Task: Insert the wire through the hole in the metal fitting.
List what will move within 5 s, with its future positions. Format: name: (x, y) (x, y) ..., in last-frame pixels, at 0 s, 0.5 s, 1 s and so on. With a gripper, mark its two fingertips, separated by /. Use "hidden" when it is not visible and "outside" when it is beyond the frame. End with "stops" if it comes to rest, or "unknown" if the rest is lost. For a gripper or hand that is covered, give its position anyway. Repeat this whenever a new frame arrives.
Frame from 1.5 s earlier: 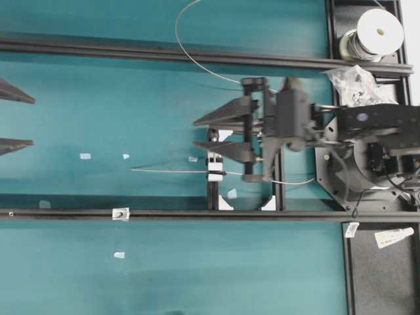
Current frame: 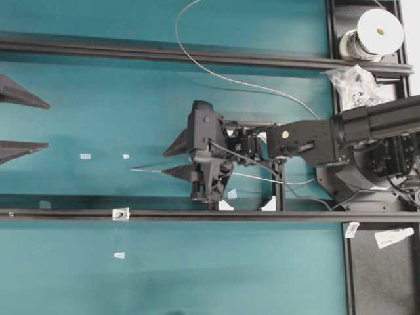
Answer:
robot's left gripper: (51, 109)/(49, 149) (51, 109)/(49, 149) (51, 109)/(50, 149) (51, 109)/(49, 149) (51, 109)/(49, 149) (50, 110)/(49, 150) (50, 110)/(49, 150) (50, 110)/(49, 150) (52, 109)/(51, 149) (47, 123)/(43, 164) (60, 157)/(52, 197)
robot's right gripper: (166, 175)/(169, 153) (164, 179)/(167, 158) (165, 181)/(168, 160) (160, 181)/(164, 159) (160, 178)/(162, 164) (161, 171)/(161, 171) (161, 170)/(161, 170) (168, 165)/(168, 164) (177, 161)/(177, 161) (185, 170)/(185, 170) (187, 197)/(187, 197)

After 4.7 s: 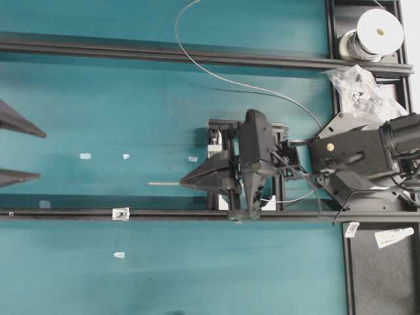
robot's left gripper: (48, 138)/(41, 179) (71, 171)/(62, 211) (75, 192)/(64, 231) (82, 200)/(70, 238) (83, 201)/(72, 237) (83, 201)/(72, 237) (82, 202)/(70, 238) (84, 203)/(72, 239) (86, 204)/(75, 240) stops
robot's right gripper: (187, 183)/(187, 183) (187, 204)/(187, 204) (187, 227)/(187, 227) (184, 228)/(184, 228) (187, 231)/(187, 230) (187, 231)/(187, 231) (188, 231)/(188, 231) (188, 227)/(188, 227) (182, 225)/(182, 224) (176, 224)/(176, 224) (171, 221)/(171, 221)

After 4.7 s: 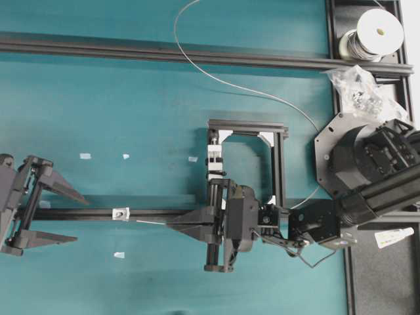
robot's left gripper: (88, 205)/(76, 241) (88, 206)/(77, 241) (89, 206)/(77, 242) (89, 206)/(77, 242) (89, 206)/(78, 242) (92, 208)/(81, 244) (96, 210)/(86, 246) (107, 197)/(100, 232) (117, 196)/(112, 230) (116, 198)/(113, 227) (115, 212)/(114, 216)
robot's right gripper: (173, 225)/(173, 225) (170, 219)/(170, 218) (167, 219)/(167, 218) (164, 218)/(164, 218) (158, 216)/(158, 216) (147, 214)/(147, 214) (141, 213)/(141, 213) stops

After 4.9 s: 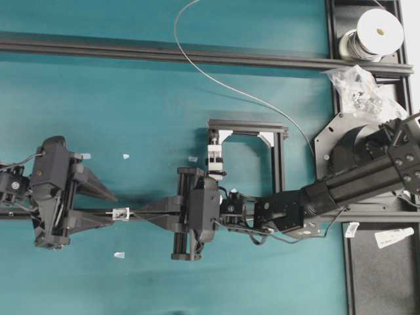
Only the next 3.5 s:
thin silver wire: (244, 94) (244, 94) (244, 94) (239, 93) (234, 92) (231, 90) (229, 88) (227, 85)
robot's left gripper: (115, 210)/(114, 219) (114, 214)/(114, 214) (114, 215)/(114, 215) (113, 216)/(113, 216) (95, 214)/(95, 214) (57, 210)/(57, 210) (42, 213)/(42, 213) (44, 202)/(39, 224)
robot's right gripper: (141, 213)/(141, 213) (141, 213)/(141, 213) (141, 214)/(141, 214) (138, 232)/(144, 196) (140, 236)/(145, 195) stops

